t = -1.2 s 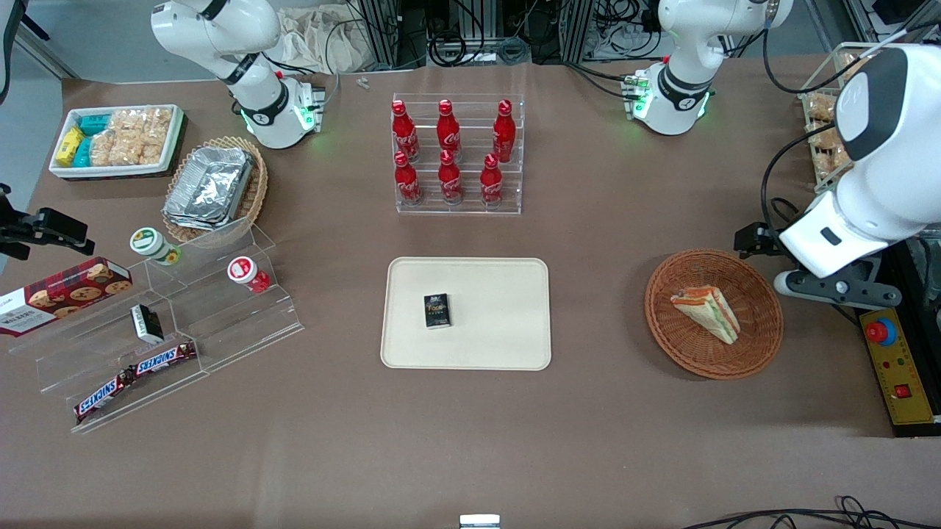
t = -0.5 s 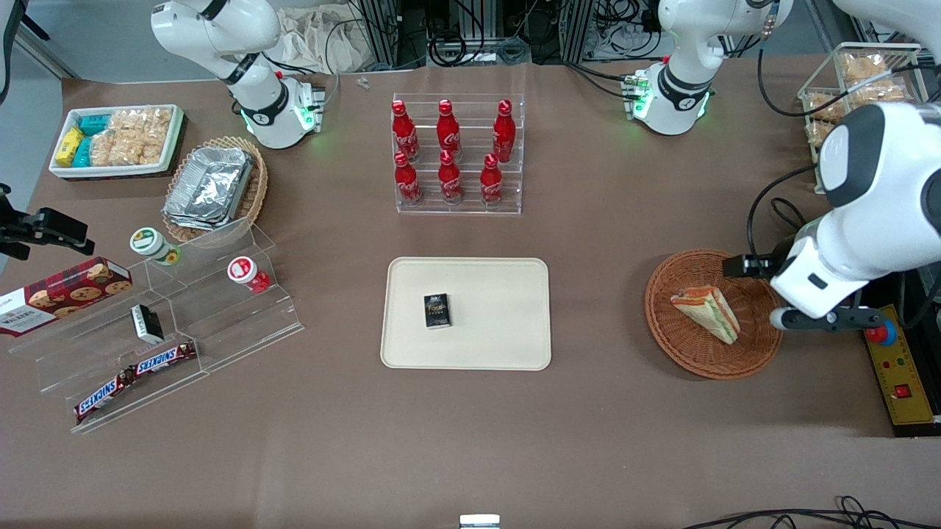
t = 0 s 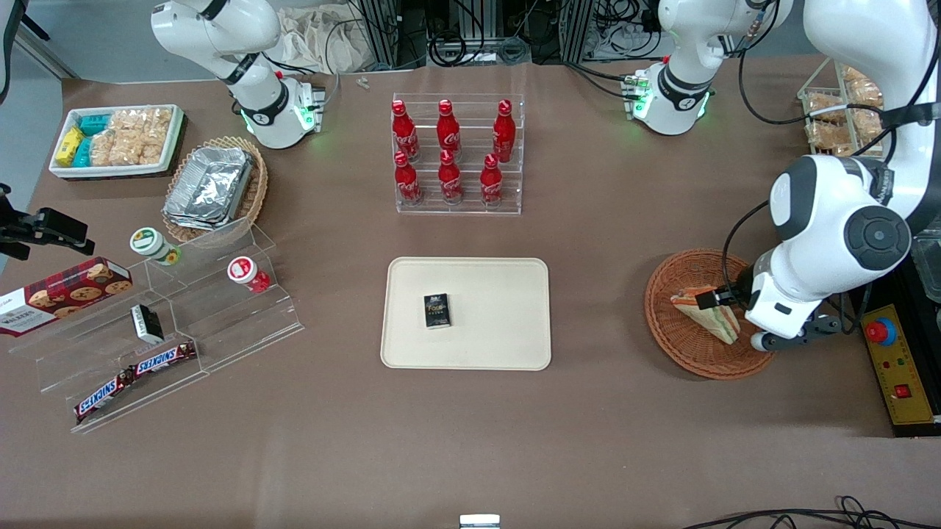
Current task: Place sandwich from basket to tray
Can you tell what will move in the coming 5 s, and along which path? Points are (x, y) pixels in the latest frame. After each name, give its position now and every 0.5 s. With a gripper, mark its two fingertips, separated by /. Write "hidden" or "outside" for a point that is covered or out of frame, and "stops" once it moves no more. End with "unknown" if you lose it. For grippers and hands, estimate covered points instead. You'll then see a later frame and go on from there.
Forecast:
wrapped triangular sandwich: (707, 313) (707, 313) (707, 313) (706, 314) (706, 314) (715, 314) (614, 299) hidden hidden hidden (523, 298)
gripper: (706, 310)/(750, 297) (704, 316)/(743, 300) (699, 315)/(735, 298) (693, 324)/(725, 303) (702, 323)/(719, 310) (721, 318)/(727, 314) (618, 290)/(626, 288) (539, 286)/(546, 286) (519, 293)/(526, 293) (512, 294)/(539, 294) (570, 297)/(620, 291)

